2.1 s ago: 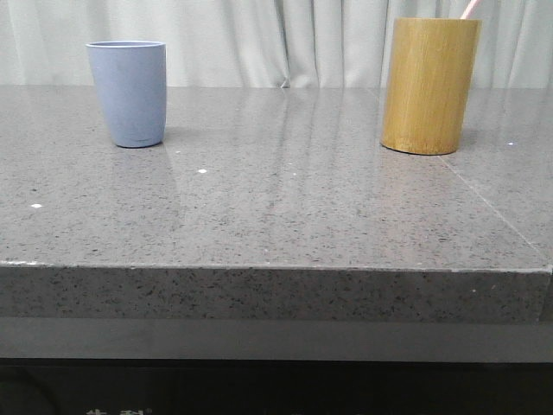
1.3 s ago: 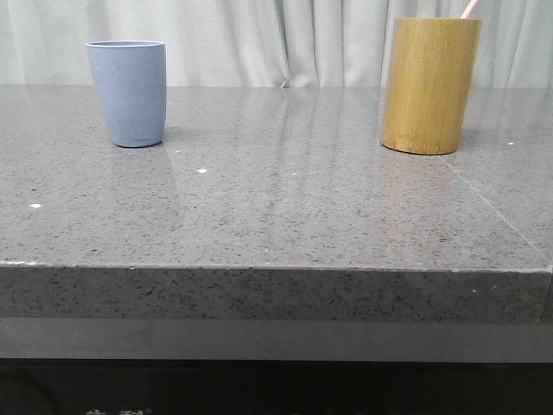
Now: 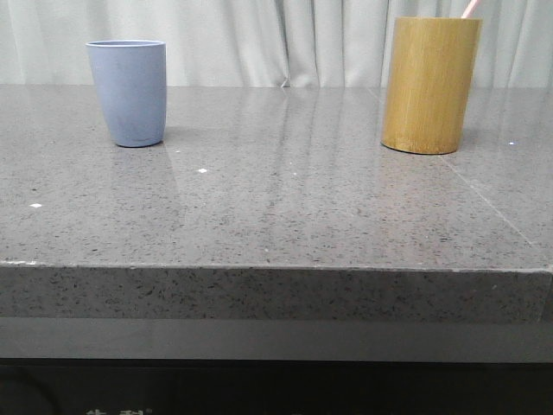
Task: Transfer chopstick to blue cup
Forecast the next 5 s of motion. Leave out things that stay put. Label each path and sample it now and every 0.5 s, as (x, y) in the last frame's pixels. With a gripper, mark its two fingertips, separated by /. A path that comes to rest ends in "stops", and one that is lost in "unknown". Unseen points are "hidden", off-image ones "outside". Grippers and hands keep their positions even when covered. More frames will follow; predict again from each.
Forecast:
blue cup: (130, 93) (130, 93) (130, 93) (130, 93) (130, 93) (148, 71) (167, 49) (234, 54) (292, 90) (288, 95) (287, 96)
black gripper: outside outside outside outside (71, 53)/(129, 50) (96, 36)/(133, 33) (122, 20)/(137, 16) (194, 26)/(204, 23) (256, 67)/(268, 63) (251, 73)/(265, 67) (245, 61)/(280, 55)

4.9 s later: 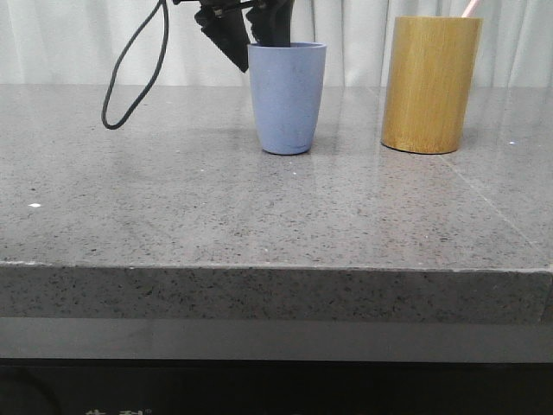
pink chopstick: (467, 13) (467, 13) (467, 13) (467, 13) (467, 13) (467, 13) (467, 13) (463, 11) hidden hidden (286, 13)
black gripper: (245, 71)/(278, 64) (246, 17)/(288, 17) outside outside outside outside outside outside outside outside outside

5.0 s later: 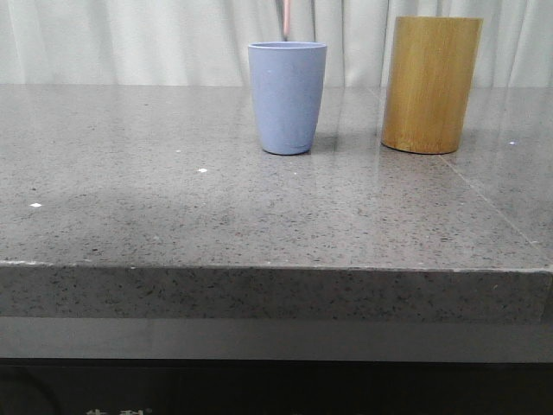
pink chopstick: (286, 13) (278, 24) (274, 28) stops

